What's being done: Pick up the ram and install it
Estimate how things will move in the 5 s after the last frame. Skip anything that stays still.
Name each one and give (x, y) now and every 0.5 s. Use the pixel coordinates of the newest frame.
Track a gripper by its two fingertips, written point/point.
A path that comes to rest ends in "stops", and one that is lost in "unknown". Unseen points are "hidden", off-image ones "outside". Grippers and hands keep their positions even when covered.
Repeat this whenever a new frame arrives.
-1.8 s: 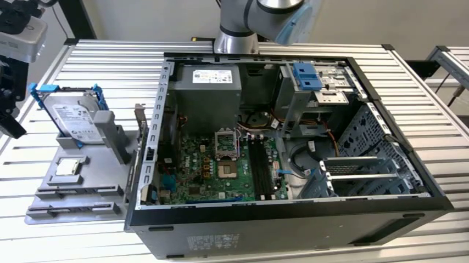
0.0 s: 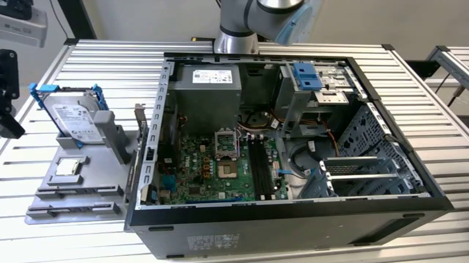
black robot gripper: (23, 132)/(19, 137) (26, 131)/(23, 136) (28, 131)/(25, 135) (30, 130)/(27, 135) (32, 127)/(25, 139) (33, 122)/(23, 143) (34, 120)/(21, 146) (33, 123)/(20, 149) (36, 129)/(23, 155) (39, 135)/(27, 160) (42, 139)/(29, 164)

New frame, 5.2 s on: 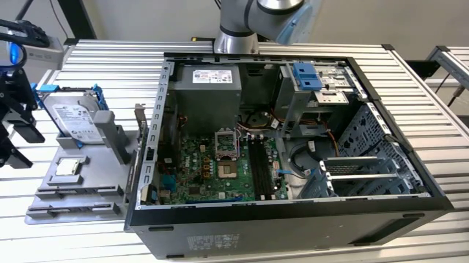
black robot gripper: (42, 140)/(30, 165) (45, 143)/(32, 168) (47, 146)/(34, 171) (48, 149)/(36, 175) (49, 153)/(38, 178) (50, 157)/(38, 182) (51, 160)/(39, 186) (52, 163)/(41, 189) (53, 167)/(42, 192) (55, 170)/(44, 195) (56, 173)/(45, 197)

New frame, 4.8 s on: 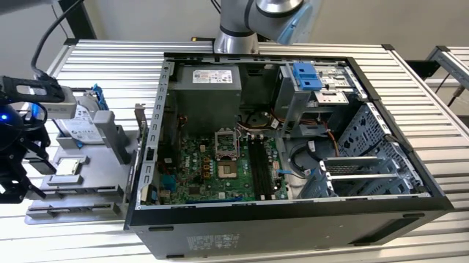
black robot gripper: (56, 172)/(45, 197) (57, 174)/(47, 199) (59, 177)/(48, 201) (60, 178)/(50, 202) (62, 180)/(52, 204) (63, 181)/(54, 205) (65, 183)/(56, 206) (67, 186)/(58, 209) (68, 189)/(60, 212) (70, 192)/(62, 215) (71, 195)/(63, 218)

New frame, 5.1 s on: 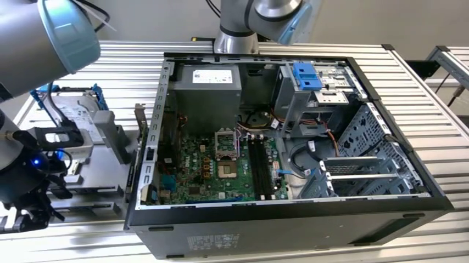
RAM stick: (73, 209) (73, 209) (73, 209) (73, 209) (73, 209) (72, 208) (69, 206) (67, 203) (62, 199) (58, 194) (53, 188)
black robot gripper: (71, 196)/(63, 218) (72, 197)/(64, 220) (72, 199)/(65, 219) (72, 202)/(66, 217) (71, 206)/(67, 214) (69, 206)/(67, 211) (66, 203)/(64, 208) (63, 200)/(61, 205) (58, 197)/(56, 202) (52, 192)/(50, 197) (45, 186)/(43, 191)

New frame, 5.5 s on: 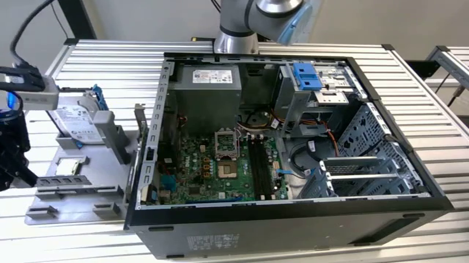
RAM stick: (48, 182) (41, 174) (35, 165) (29, 156) (25, 147) (23, 144) (23, 144) (24, 142) (25, 141) (26, 140) (37, 139)
black robot gripper: (37, 180)/(35, 185) (27, 172)/(25, 177) (17, 162)/(13, 168) (5, 152)/(1, 159) outside outside outside outside outside outside outside

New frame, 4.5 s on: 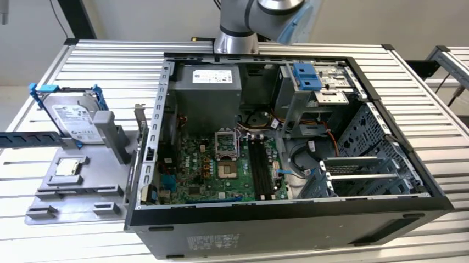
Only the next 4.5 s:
RAM stick: (26, 140) (37, 139) (48, 139) (60, 138) (71, 138) (85, 137) (100, 137) (116, 136) (136, 135) (157, 134)
black robot gripper: outside outside outside outside (70, 133)/(67, 140) (82, 133)/(78, 140) (101, 133)/(97, 140) (121, 132)/(116, 140) (139, 131)/(134, 139) (154, 131)/(149, 139)

